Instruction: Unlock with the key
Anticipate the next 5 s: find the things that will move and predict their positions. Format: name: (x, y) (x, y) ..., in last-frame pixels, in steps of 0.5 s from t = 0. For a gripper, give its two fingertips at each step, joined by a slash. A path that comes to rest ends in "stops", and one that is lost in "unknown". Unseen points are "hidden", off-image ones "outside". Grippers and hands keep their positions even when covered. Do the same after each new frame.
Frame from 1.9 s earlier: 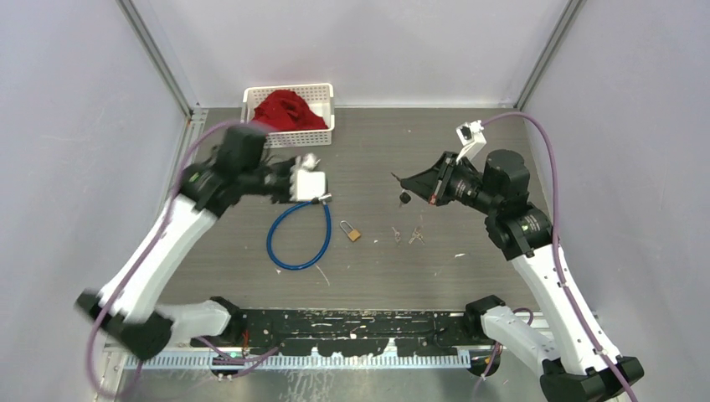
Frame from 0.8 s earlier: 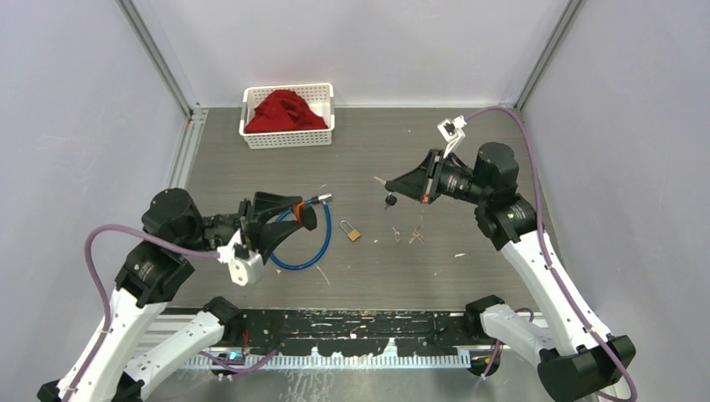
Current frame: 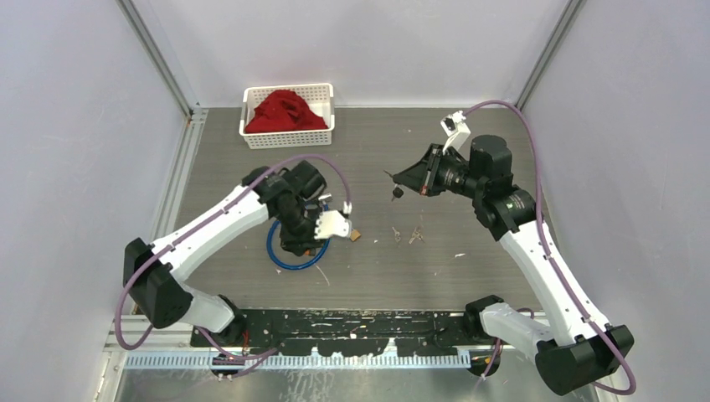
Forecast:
orange and black padlock: (308, 250) hidden hidden (294, 254) (297, 255) (307, 256) (314, 259) (318, 261) hidden hidden hidden
black-headed keys on a ring: (396, 185) (411, 185) (414, 185) (416, 185) (416, 184) (415, 184) (416, 184) stops
robot's left gripper: (303, 240)/(301, 253) (301, 248)/(297, 260) (289, 240)/(284, 251) (294, 247)/(290, 258) (295, 244)/(291, 254) (303, 244)/(298, 255) (315, 243)/(309, 258) (324, 233)/(314, 264) (303, 227)/(282, 258) (326, 237)/(300, 255) (326, 246)/(304, 255)
robot's right gripper: (397, 177)/(398, 177) (413, 175)/(414, 175) (417, 175)/(417, 175) (418, 175)/(419, 175) (418, 174)/(419, 174) (417, 174)/(418, 174) (418, 174)/(419, 174) (420, 172)/(420, 172) stops

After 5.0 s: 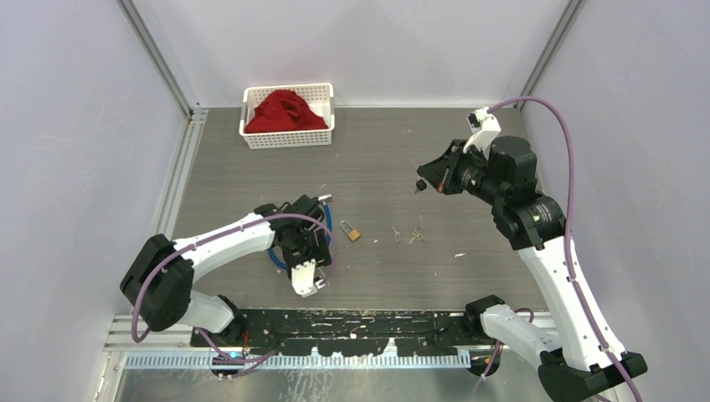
robot's left gripper: (325, 246)/(304, 255) (318, 249)/(305, 254) (313, 252)/(306, 255) (314, 243)/(308, 247) (312, 243)/(308, 249) (305, 241)/(302, 247) (311, 240)/(307, 254) (312, 238)/(307, 252) (311, 240)/(304, 253) (308, 244)/(306, 247) (296, 206)/(296, 211)

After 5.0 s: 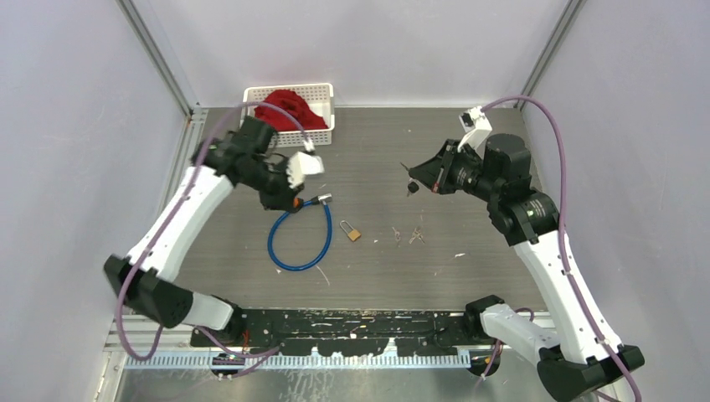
orange and black padlock: (295, 203) (295, 214) (294, 224) (298, 229) (301, 231) (301, 230) stops
black-headed keys on a ring: (412, 181) (381, 201) (351, 221) (347, 235) (344, 241) (340, 235) (339, 232) (339, 233) (339, 233) (340, 232) (345, 229)
robot's left gripper: (293, 204)/(294, 208) (289, 203)/(289, 207) (298, 222)/(296, 227) (304, 230)/(301, 235) (305, 228)/(302, 233) stops
robot's right gripper: (413, 171)/(414, 171) (360, 186)/(360, 186) (349, 212)/(349, 211) (350, 234)/(350, 233) (338, 234)/(338, 233) (337, 228)/(337, 227) (335, 225)/(335, 224) (336, 227)/(336, 226) (336, 227)/(336, 226) (338, 224)/(338, 223) (342, 223)/(343, 222)

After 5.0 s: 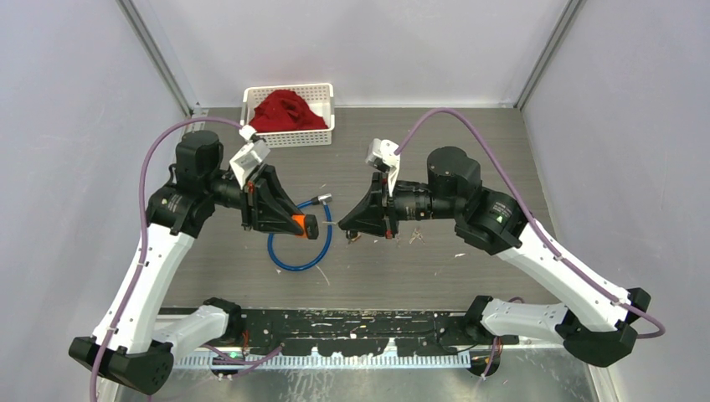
orange and black padlock: (304, 225) (305, 225) (305, 223) (305, 220) (303, 221) (300, 223) (301, 224) (303, 228) (305, 254) (306, 247) (304, 212)
black-headed keys on a ring: (345, 229) (342, 230) (339, 229) (337, 226) (337, 226) (336, 226) (337, 228) (340, 230) (358, 229) (362, 226) (351, 220)
robot's left gripper: (307, 223)/(305, 228) (308, 221)/(306, 225) (308, 221)/(306, 226) (309, 218)/(307, 223) (308, 218)/(307, 223) (305, 221)/(304, 227) (304, 218)/(304, 224) (307, 223)/(305, 228) (312, 253)/(307, 259) (312, 260)/(307, 267) (303, 192)/(301, 198)
robot's right gripper: (342, 223)/(342, 222) (340, 224)/(340, 223) (335, 223)/(335, 222) (333, 220)/(333, 219) (333, 219)/(333, 218) (334, 220)/(334, 220) (330, 218)/(330, 218) (337, 229)/(337, 228) (376, 220)/(377, 218) (361, 222)/(362, 221) (350, 214)/(350, 213)

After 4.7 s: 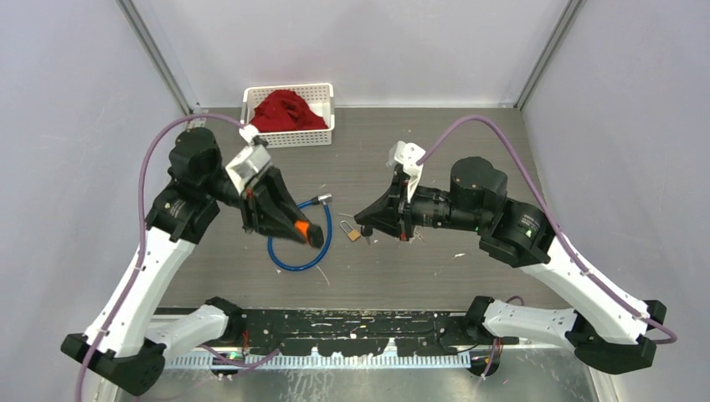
orange and black padlock: (307, 232) (301, 194) (301, 196) (301, 198) (301, 198) (300, 197) (300, 198) (301, 199) (302, 202) (302, 219) (306, 219)
black-headed keys on a ring: (361, 224) (343, 217) (340, 210) (337, 204) (335, 204) (333, 205) (332, 206) (332, 207) (332, 208) (332, 224) (335, 227)
robot's left gripper: (312, 230)/(308, 236) (304, 191)/(301, 197) (304, 194)/(302, 200) (303, 195)/(301, 200) (303, 195)/(301, 200) (303, 195)/(301, 201) (304, 197)/(302, 203) (304, 198)/(302, 203) (305, 200)/(304, 205) (305, 216)/(304, 221) (312, 219)/(311, 225)
robot's right gripper: (358, 217)/(358, 216) (339, 209)/(339, 208) (334, 199)/(334, 197) (333, 196)/(333, 195) (331, 197)/(331, 196) (329, 199)/(329, 198) (328, 200)/(328, 199) (327, 201)/(327, 200) (327, 202)/(328, 201) (325, 217)/(326, 216) (333, 222)/(334, 221)

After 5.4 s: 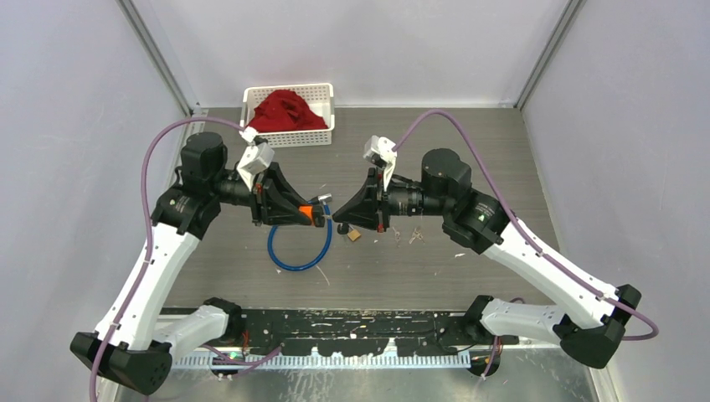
orange and black padlock: (311, 213) (312, 212) (317, 209) (319, 208) (319, 208) (315, 203) (311, 199) (306, 197) (315, 197) stops
black-headed keys on a ring: (338, 223) (336, 220) (340, 217) (342, 216) (342, 215) (338, 211) (335, 206) (331, 203) (336, 202) hidden hidden
robot's left gripper: (315, 213)/(313, 219) (318, 214)/(317, 219) (322, 209)/(321, 215) (322, 207)/(321, 213) (323, 207)/(322, 212) (322, 206)/(321, 211) (317, 196)/(317, 202) (311, 194)/(311, 201) (319, 194)/(319, 201) (322, 192)/(322, 197) (319, 173)/(323, 201)
robot's right gripper: (335, 216)/(335, 215) (329, 215)/(329, 214) (326, 209)/(333, 192) (348, 210)/(352, 191) (342, 211)/(343, 206) (339, 207)/(340, 205) (333, 197)/(333, 195) (328, 195)/(329, 194) (333, 216)/(336, 195) (323, 209)/(325, 197) (322, 204)/(323, 197)

